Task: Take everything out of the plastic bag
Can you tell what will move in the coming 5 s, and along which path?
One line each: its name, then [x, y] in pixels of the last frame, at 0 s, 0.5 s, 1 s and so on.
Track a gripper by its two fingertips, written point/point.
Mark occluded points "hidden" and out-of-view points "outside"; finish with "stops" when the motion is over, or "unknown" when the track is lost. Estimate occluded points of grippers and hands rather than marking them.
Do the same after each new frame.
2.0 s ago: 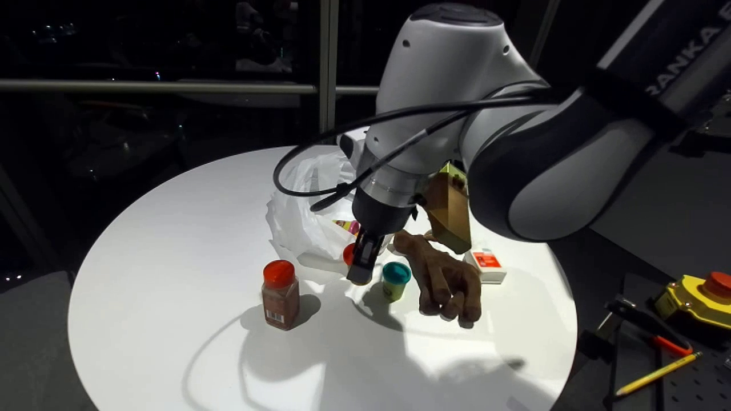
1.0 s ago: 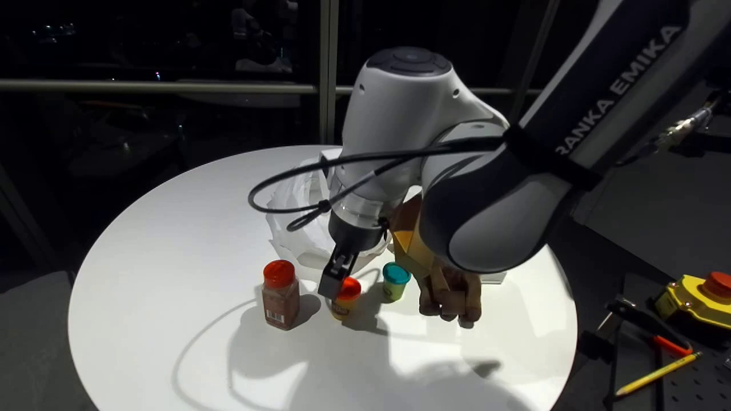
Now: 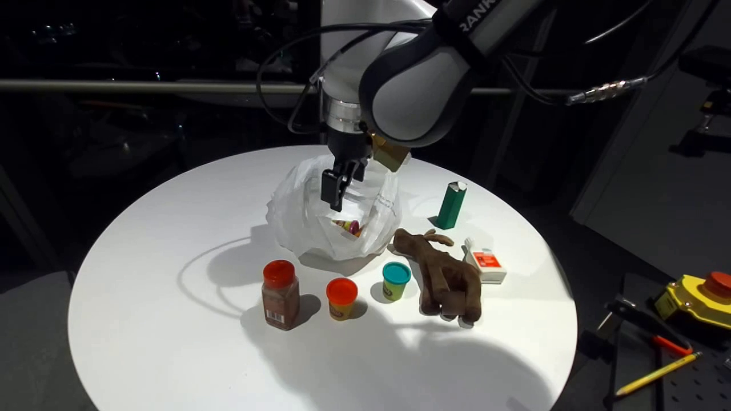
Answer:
gripper: [357, 180]/[337, 208] [364, 190]/[352, 217] [364, 188]/[353, 212] [357, 184]/[345, 208] [356, 199]/[345, 223] [358, 209]/[350, 233] [359, 220]/[352, 243] [356, 221]/[351, 234] [369, 201]/[362, 213] [386, 165]/[377, 176] [369, 179]/[357, 193]

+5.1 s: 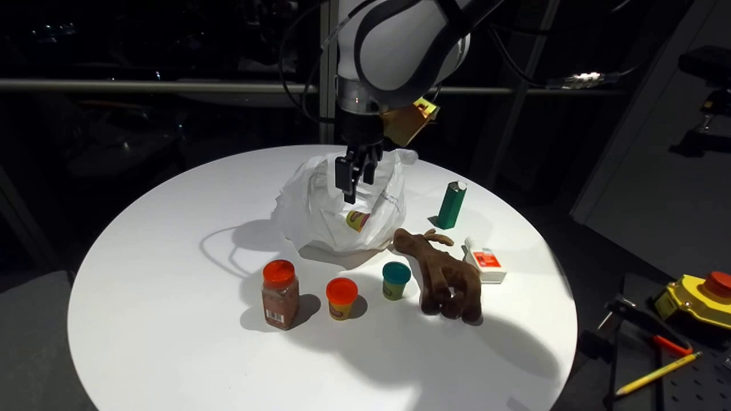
yellow Play-Doh tub with pink lid: [358, 220] [358, 220] [358, 220] [358, 220] [358, 219] [358, 209] [361, 183] [382, 192] [415, 229] [428, 260] [419, 282]
gripper: [368, 183]/[352, 201] [367, 189]/[348, 210] [371, 193]/[356, 215] [374, 202]/[362, 223] [369, 211]/[362, 226] [365, 208]/[360, 218] [364, 176]/[357, 185] [379, 172]/[373, 181] [406, 225]/[403, 237] [456, 253]/[457, 268] [460, 279]/[465, 296]

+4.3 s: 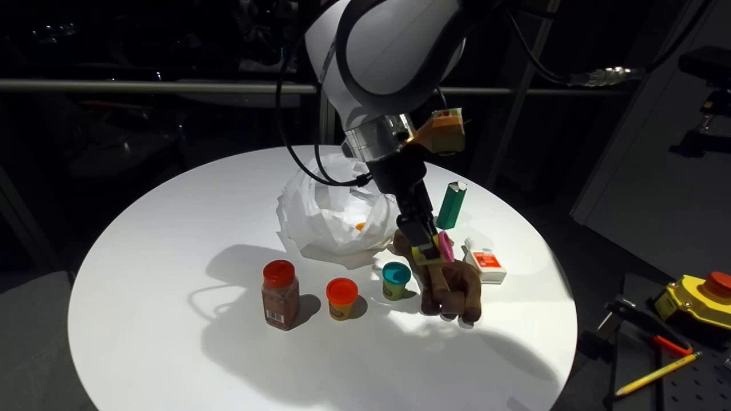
yellow Play-Doh tub with pink lid: [432, 249] [423, 272] [414, 295] [409, 316] [418, 331] stops
gripper: [433, 240]/[433, 254] [464, 269]/[468, 285] [433, 287]/[437, 305] [407, 301]/[409, 325] [395, 253]/[394, 289] [369, 184]/[350, 207] [367, 180]/[344, 199] [378, 182]/[355, 201] [383, 197]/[361, 216] [382, 203]/[360, 222] [380, 207]/[359, 227]

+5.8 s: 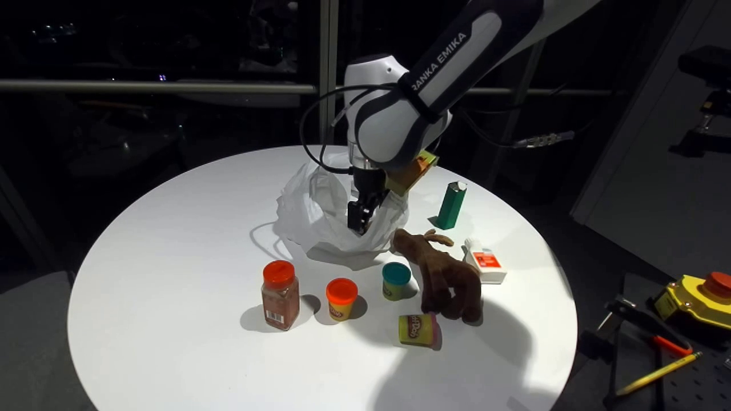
yellow Play-Doh tub with orange lid: [362, 229] [362, 229] hidden hidden hidden [384, 175] [408, 186] [415, 250] [392, 311] [370, 326] [364, 321]
gripper: [384, 218]/[365, 239] [378, 217]/[359, 238] [383, 221]/[366, 240] [382, 224]/[370, 237] [386, 193]/[372, 204] [393, 170]/[379, 181] [423, 172]/[410, 185] [430, 246]/[427, 263] [394, 304]/[392, 330] [372, 319]/[370, 347] [372, 288]/[367, 330]

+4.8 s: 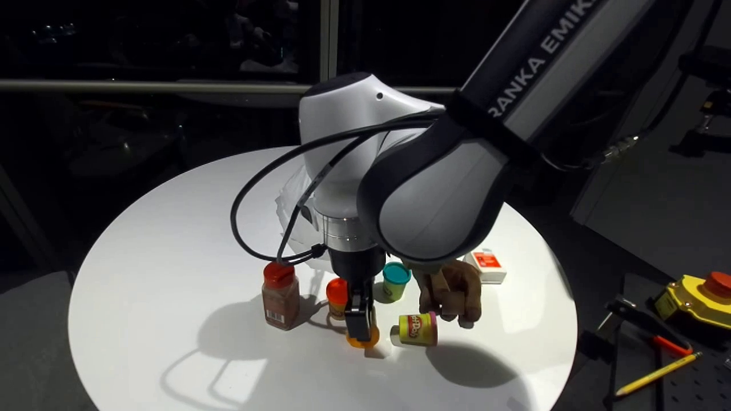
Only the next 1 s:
gripper: [367, 303]/[365, 337] [389, 253]/[382, 292] [422, 191]/[418, 217]

